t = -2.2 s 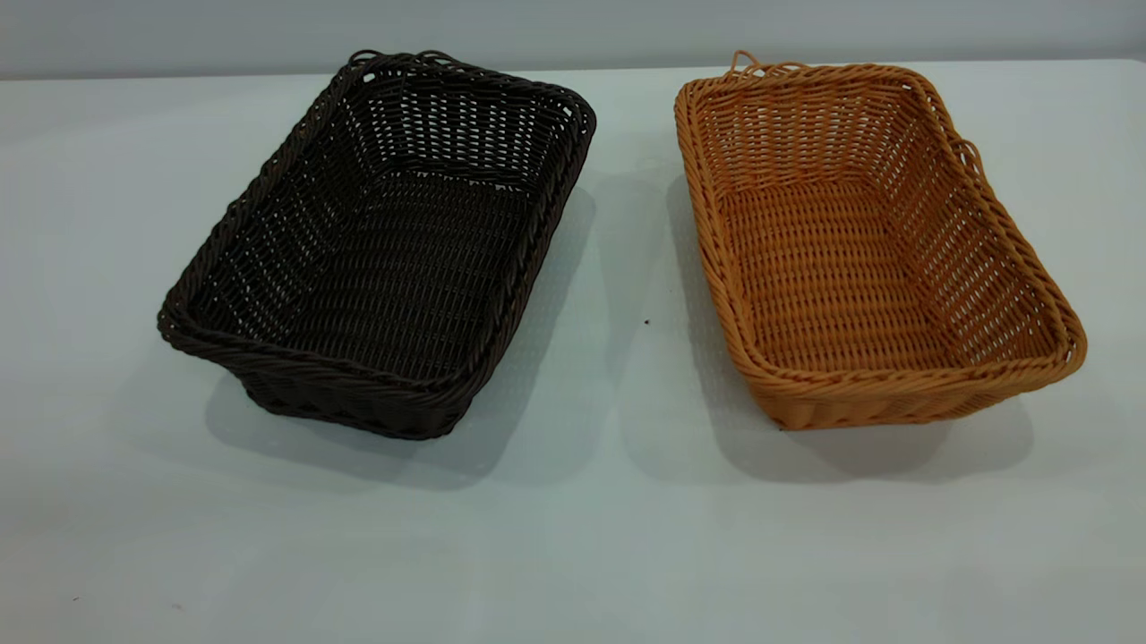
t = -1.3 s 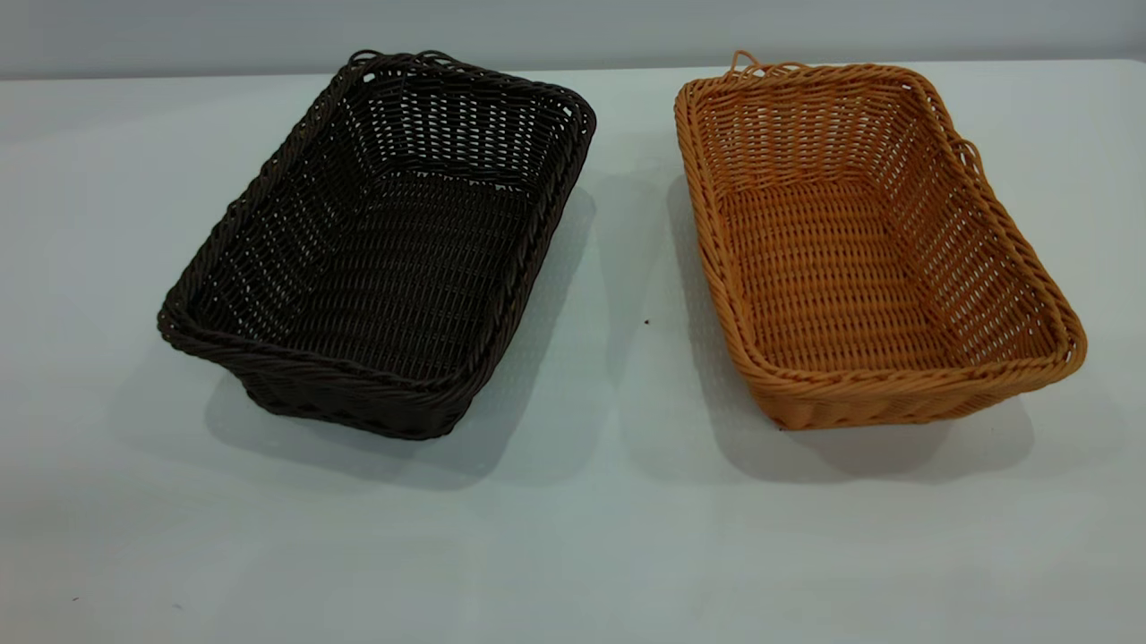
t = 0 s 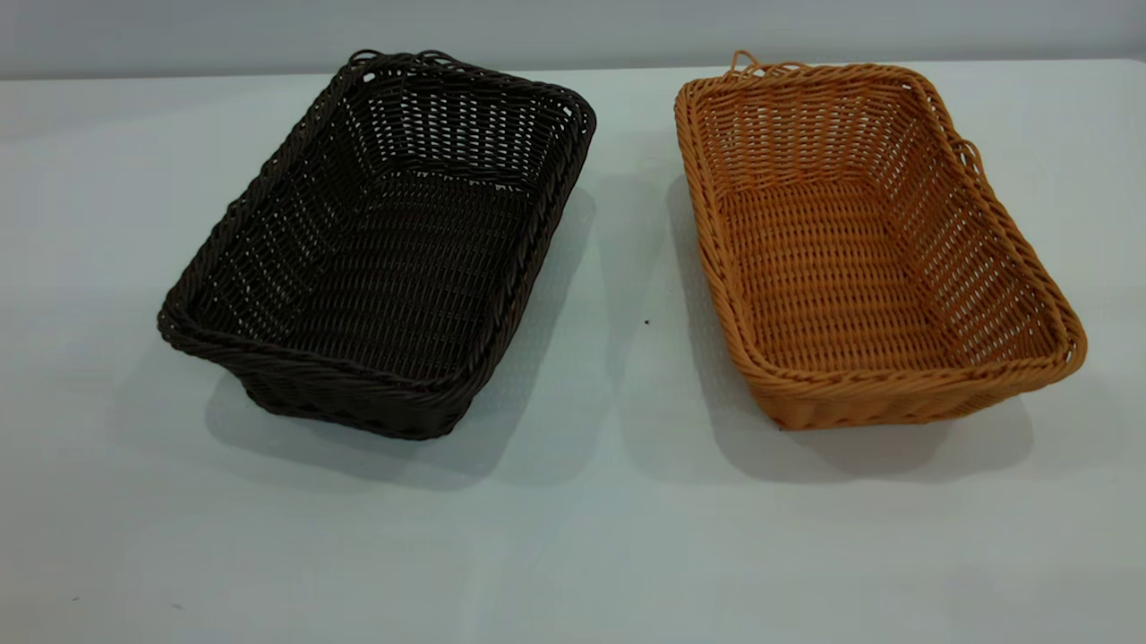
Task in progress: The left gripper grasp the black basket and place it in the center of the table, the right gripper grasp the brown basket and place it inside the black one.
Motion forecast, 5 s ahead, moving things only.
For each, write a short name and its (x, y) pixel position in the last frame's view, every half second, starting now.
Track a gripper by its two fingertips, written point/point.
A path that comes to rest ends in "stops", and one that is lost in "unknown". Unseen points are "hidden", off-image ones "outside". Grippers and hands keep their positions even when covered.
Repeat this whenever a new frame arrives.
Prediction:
black wicker basket: (387, 245) (387, 245) (387, 245) (387, 245) (387, 245) (387, 245) (387, 245) (391, 246) (404, 248) (439, 256) (481, 265)
brown wicker basket: (865, 247) (865, 247) (865, 247) (863, 246) (861, 244) (859, 243) (858, 243) (839, 191) (790, 51) (774, 14) (769, 10)
robot's left gripper: outside outside outside outside outside outside/(56, 99) (192, 172)/(264, 178) (275, 281)/(304, 285) (299, 265)/(307, 268) (415, 240)/(418, 248) (498, 215)/(497, 225)
robot's right gripper: outside outside (873, 246)/(942, 349) (826, 332)/(863, 433) (853, 340)/(896, 428) (879, 330)/(920, 413) (879, 330)/(921, 412) (890, 352)/(910, 388) (897, 133)/(903, 141) outside outside

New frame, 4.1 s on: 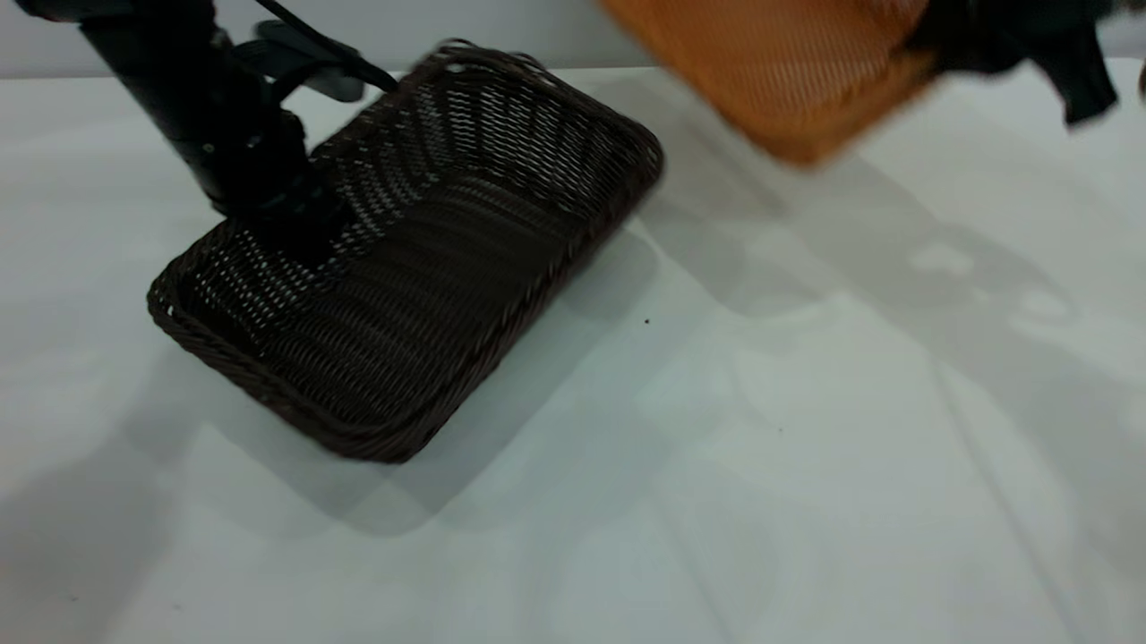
black wicker basket: (406, 249) (449, 258) (491, 268) (534, 277) (545, 258) (556, 238) (559, 233) (552, 237) stops
brown wicker basket: (779, 18) (773, 13) (767, 8) (761, 4) (807, 4) (855, 4) (661, 71) (517, 143) (545, 172) (566, 182) (566, 182)
robot's left gripper: (312, 262)/(319, 266) (451, 235)/(453, 243) (498, 214)/(498, 224) (509, 178)/(510, 203) (546, 116)/(551, 166) (536, 2)/(542, 61) outside outside stops
robot's right gripper: (899, 55)/(904, 63) outside outside outside outside outside (845, 40)/(854, 49) (740, 150)/(749, 157) (774, 142)/(784, 147) (753, 130)/(791, 151) (742, 67)/(811, 101)

